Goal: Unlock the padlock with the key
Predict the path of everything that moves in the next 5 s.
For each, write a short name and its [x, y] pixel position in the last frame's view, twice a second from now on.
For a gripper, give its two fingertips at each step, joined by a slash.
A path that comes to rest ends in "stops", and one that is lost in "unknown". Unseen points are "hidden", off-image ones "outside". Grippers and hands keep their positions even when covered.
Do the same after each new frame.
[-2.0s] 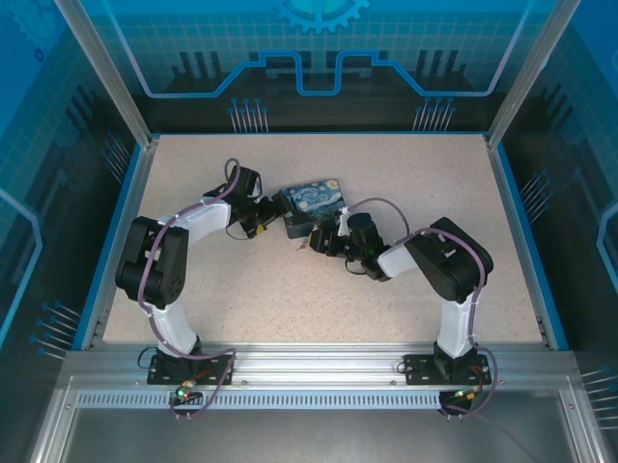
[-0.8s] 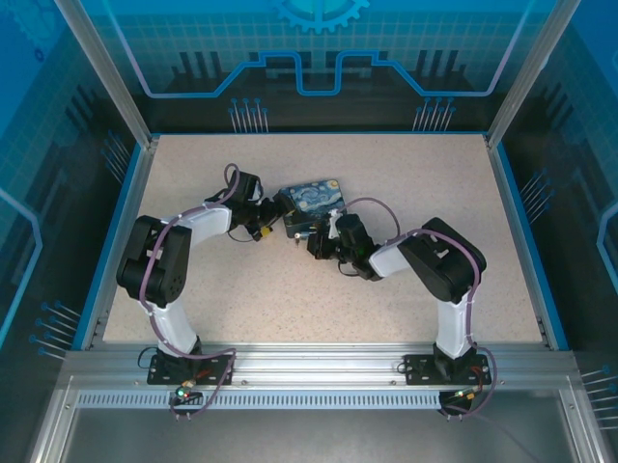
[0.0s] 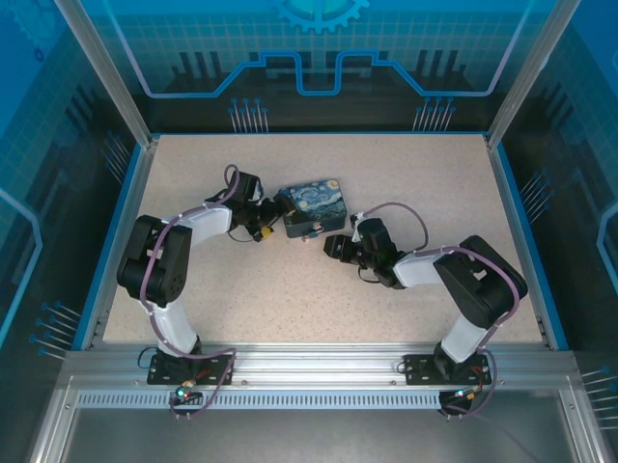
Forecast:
blue Starry Night tin box: [313, 208] [313, 208] [313, 208] [306, 200] [302, 195] stops
small blue padlock: [315, 233] [315, 233] [314, 233] [311, 227] stops
robot's right gripper: [326, 243]/[337, 245] [310, 240]/[326, 244] [318, 234]/[334, 239] [308, 206]/[323, 210] [310, 216]/[325, 220] [299, 222]/[316, 225] [304, 228]/[320, 231] [304, 226]/[320, 229] [312, 229]/[328, 232] [305, 227]/[320, 230] [321, 220]/[335, 227]

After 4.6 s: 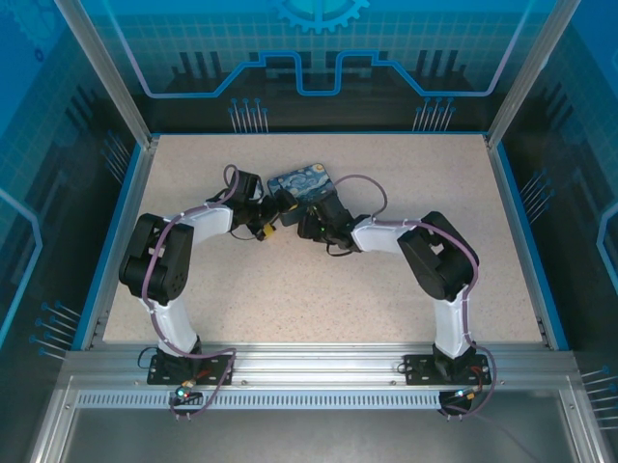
small silver keys on ring: [309, 232] [310, 232] [308, 232] [303, 232] [299, 231] [297, 230] [295, 229] [291, 225] stops
robot's right gripper: [303, 228]/[319, 230] [326, 219]/[338, 226] [315, 213]/[326, 220] [302, 209]/[313, 213] [298, 217]/[306, 220] [301, 218]/[312, 221] [294, 220]/[306, 220] [295, 217]/[306, 217] [300, 217]/[307, 218] [306, 221]/[307, 221] [312, 217]/[320, 219]

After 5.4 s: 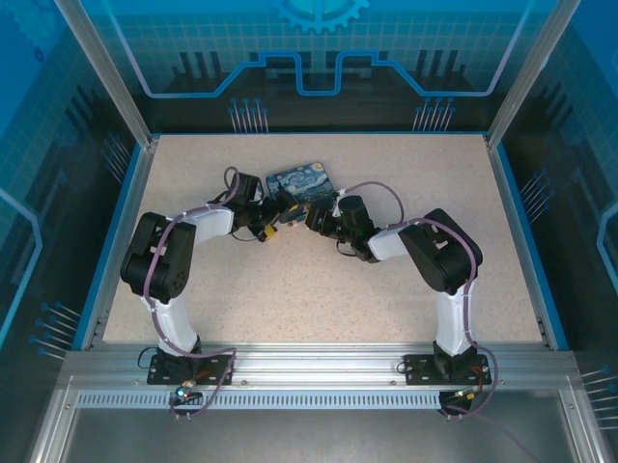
blue Starry Night tin box: [300, 193] [300, 193] [301, 193] [303, 194] [306, 201] [309, 212] [313, 224] [315, 228] [315, 226] [314, 224] [313, 221]
small blue padlock: [301, 217] [301, 217] [303, 217] [305, 217] [307, 226] [310, 240] [314, 254] [315, 259] [316, 258] [319, 254] [323, 250]
small silver keys on ring: [291, 224] [291, 224] [292, 224] [294, 225] [297, 234] [301, 248] [305, 263] [307, 268] [307, 267] [312, 263] [319, 258]
robot's left gripper: [276, 229]/[295, 208] [272, 216]/[292, 195] [262, 202]/[285, 184] [269, 204]/[293, 187] [284, 222]/[310, 208] [282, 258]/[310, 243] [280, 239]/[308, 224] [283, 238]/[309, 223] [284, 240]/[307, 222] stops
robot's right gripper: [307, 217]/[317, 220] [306, 209]/[322, 213] [323, 172]/[341, 178] [319, 179]/[333, 184] [330, 198]/[341, 203] [331, 232]/[342, 236] [324, 215]/[341, 220] [331, 242]/[350, 245] [319, 255]/[338, 257] [316, 233]/[336, 236] [313, 248]/[332, 253]

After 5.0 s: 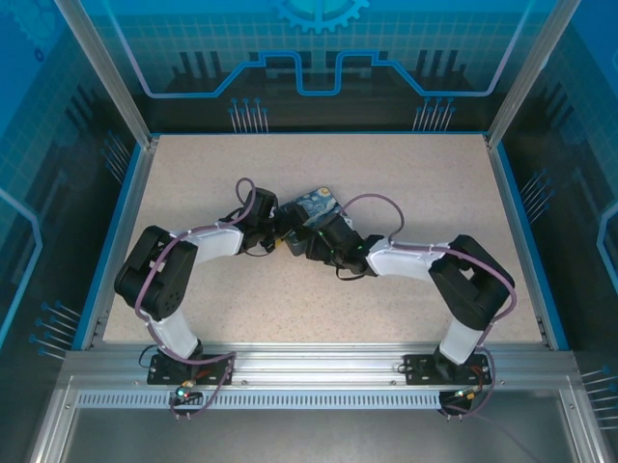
blue Starry Night tin box: [313, 221] [312, 221] [312, 221] [312, 221] [312, 221] [312, 218] [310, 211] [309, 208] stops
small blue padlock: [323, 250] [323, 250] [323, 251] [323, 251] [323, 250] [326, 245] [331, 232] [341, 227] [362, 234] [384, 240] [386, 240]
small silver keys on ring: [319, 258] [318, 260] [318, 262] [319, 263] [317, 262] [319, 255] [324, 242] [333, 235] [353, 240] [374, 247] [375, 247]
robot's left gripper: [283, 239]/[304, 220] [283, 239]/[303, 219] [283, 239]/[304, 219] [283, 239]/[304, 219] [284, 239]/[304, 220] [287, 242]/[307, 221] [291, 245]/[310, 223] [290, 244]/[309, 222] [287, 244]/[307, 222] [276, 241]/[299, 221] [225, 210]/[256, 197]
robot's right gripper: [312, 249]/[332, 253] [311, 251]/[330, 255] [319, 253]/[332, 256] [322, 253]/[331, 255] [322, 253]/[324, 254] [323, 246]/[324, 246] [328, 237]/[329, 238] [336, 224]/[337, 225] [358, 235]/[359, 235] [374, 219]/[396, 232] [408, 207]/[441, 222]

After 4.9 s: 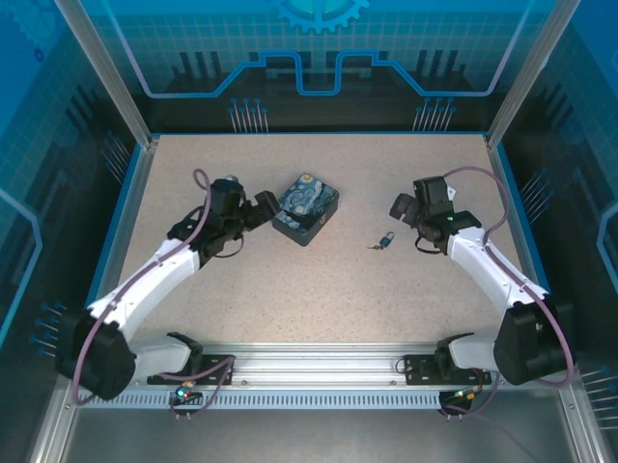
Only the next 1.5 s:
robot's left gripper: [244, 219]/[272, 203] [185, 224]/[221, 217] [192, 221]/[226, 217] [196, 217]/[228, 214]
robot's right gripper: [402, 207]/[433, 224] [414, 211]/[449, 217] [413, 215]/[448, 217] [404, 218]/[437, 216]

